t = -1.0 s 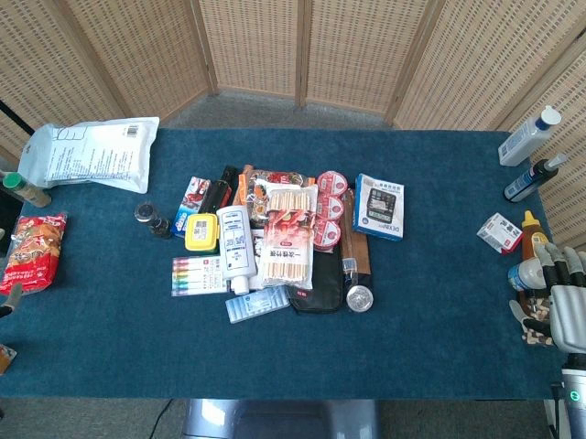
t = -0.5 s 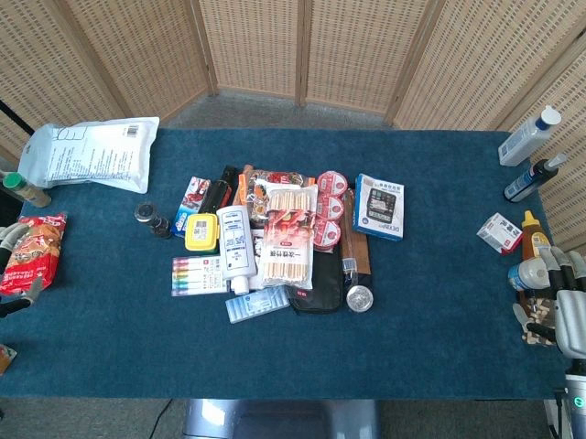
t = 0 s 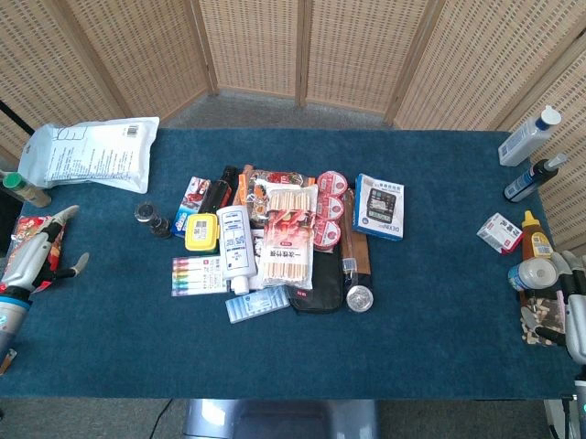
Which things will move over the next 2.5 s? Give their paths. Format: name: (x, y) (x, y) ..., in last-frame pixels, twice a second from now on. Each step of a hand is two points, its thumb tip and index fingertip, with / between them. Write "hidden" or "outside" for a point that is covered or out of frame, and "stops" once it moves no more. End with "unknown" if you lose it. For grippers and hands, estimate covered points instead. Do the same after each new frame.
glass pepper grinder with black cap: (153, 220) (155, 220) (156, 222) (146, 227) (134, 228) (105, 214)
left robot hand: (87, 254)/(78, 207) (137, 237)/(130, 194) (164, 225)/(162, 200) (158, 216)/(165, 215) (145, 208)/(154, 208) (113, 188)/(126, 188)
right robot hand: (523, 308)/(554, 253) (538, 312)/(571, 257) (549, 315)/(584, 260) (552, 315)/(584, 261) (550, 314)/(584, 261) (543, 314)/(581, 261)

